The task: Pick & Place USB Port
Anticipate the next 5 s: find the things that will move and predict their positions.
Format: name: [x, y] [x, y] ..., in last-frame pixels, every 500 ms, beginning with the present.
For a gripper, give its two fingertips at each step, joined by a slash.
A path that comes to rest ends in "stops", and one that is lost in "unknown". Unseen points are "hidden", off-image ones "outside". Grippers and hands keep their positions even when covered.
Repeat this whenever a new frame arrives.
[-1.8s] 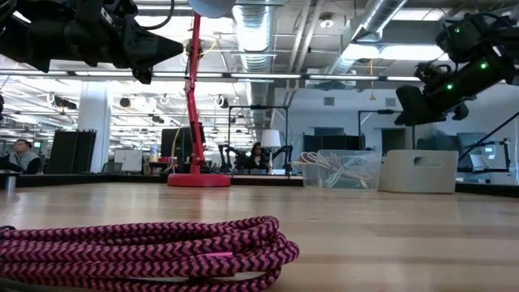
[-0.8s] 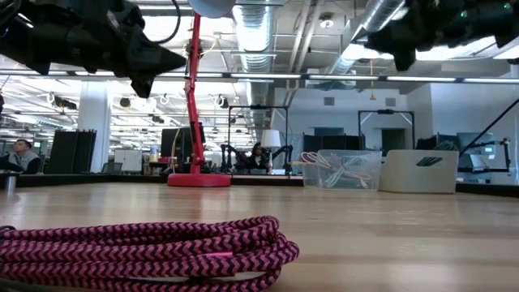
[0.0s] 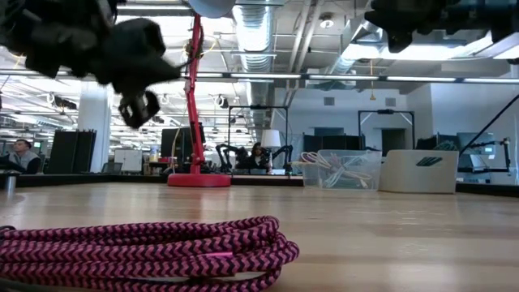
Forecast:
pink and black braided cable: [134, 256] [134, 256] [134, 256] [134, 256] [134, 256] [134, 256] [134, 256] [135, 257] [141, 258] [148, 233] [208, 168]
robot's left gripper: [178, 78]/[178, 77] [182, 74]/[178, 55] [129, 122]/[116, 94] [168, 39]/outside outside [140, 97]/[129, 59] [87, 153]/[78, 123] outside outside outside [194, 174]/[194, 174]
robot's right gripper: [371, 6]/[365, 15] [359, 32]/[354, 40] [357, 36]/[352, 44] [359, 43]/[354, 51] [358, 46]/[354, 53] [359, 50]/[355, 58] [359, 60]/[355, 66] [359, 64]/[356, 70] stops

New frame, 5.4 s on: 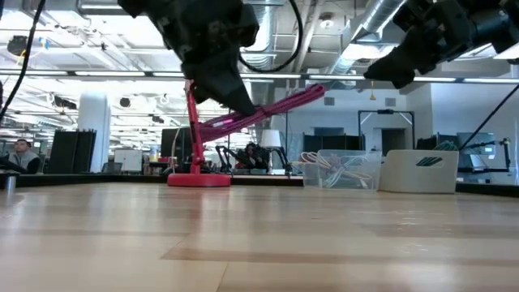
pink and black braided cable: [256, 115] [277, 92] [298, 69] [301, 68] [306, 64] [306, 64] [307, 65] [320, 67] [332, 70] [351, 83] [375, 103]
robot's left gripper: [248, 113]/[248, 113] [289, 79]/[289, 79] [296, 68]/[296, 68] [297, 68]/[297, 67] [298, 66]/[298, 65] [297, 66]/[297, 66] [297, 67]/[297, 66] [294, 66]/[294, 65] [237, 43]/[237, 42] [237, 38]/[237, 35] [233, 49]/[234, 43]
robot's right gripper: [369, 72]/[364, 77] [362, 34]/[355, 42] [336, 32]/[331, 39] [319, 49]/[318, 55] [320, 68]/[319, 74] [321, 50]/[318, 60] [317, 44]/[317, 45] [324, 56]/[324, 57] [352, 52]/[352, 53] [356, 64]/[356, 64] [388, 72]/[389, 72]

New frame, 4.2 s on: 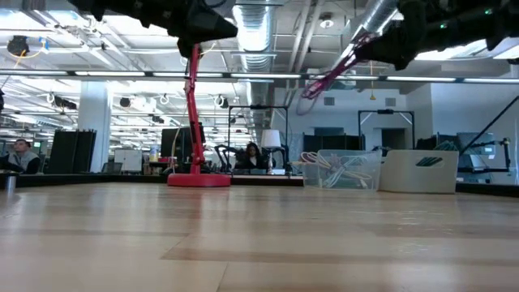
pink and black braided cable: [337, 71] [361, 91] [385, 110] [410, 130] [423, 148] [428, 151] stops
robot's left gripper: [235, 33]/[235, 32] [236, 41]/[237, 35] [229, 59]/[230, 55] [228, 62]/[229, 57] [228, 62]/[229, 57] [219, 34]/[219, 28] outside outside outside outside [125, 18]/[116, 13]
robot's right gripper: [355, 53]/[355, 54] [365, 63]/[365, 64] [408, 81]/[408, 81] [424, 99]/[425, 99] [419, 103]/[426, 102] [391, 63]/[395, 67] outside/[411, 3] outside outside [438, 0]/[427, 9] [438, 19]/[428, 26]

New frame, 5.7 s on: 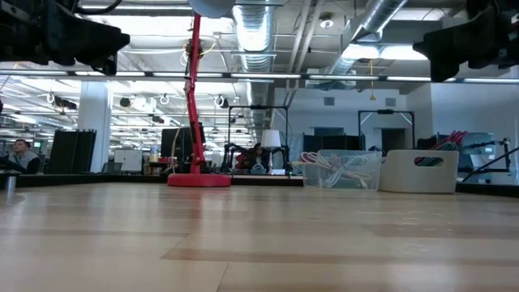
robot's left gripper: [128, 40]/[120, 35] [116, 45]/[105, 40] [108, 40]/[95, 35] [107, 47]/[94, 42] [90, 33]/[77, 28] [89, 30]/[76, 25] [90, 40]/[76, 35] [91, 41]/[77, 36] [95, 55]/[82, 50] stops
robot's right gripper: [422, 40]/[413, 47] [426, 51]/[416, 58] [430, 63]/[419, 69] [424, 76]/[414, 81] [431, 80]/[420, 85] [426, 77]/[416, 82] [425, 74]/[416, 79] [424, 79]/[414, 84] stops

